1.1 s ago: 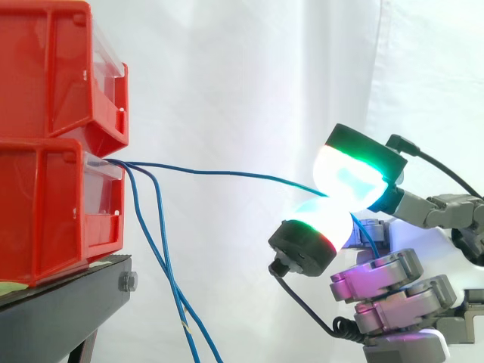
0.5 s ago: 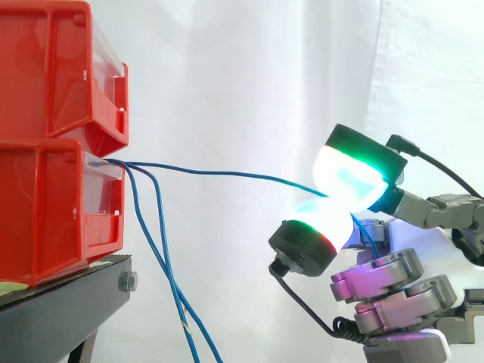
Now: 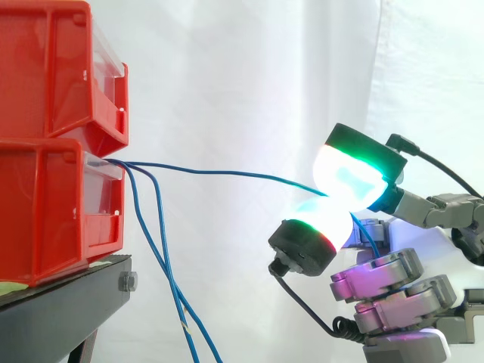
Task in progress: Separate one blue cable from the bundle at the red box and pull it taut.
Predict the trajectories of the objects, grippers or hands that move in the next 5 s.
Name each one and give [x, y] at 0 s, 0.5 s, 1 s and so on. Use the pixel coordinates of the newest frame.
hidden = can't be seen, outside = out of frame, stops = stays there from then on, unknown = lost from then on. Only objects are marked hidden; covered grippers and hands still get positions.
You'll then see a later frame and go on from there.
blue cable with yellow tie: [166, 248] [166, 248] [166, 248] [166, 248] [151, 252] stops

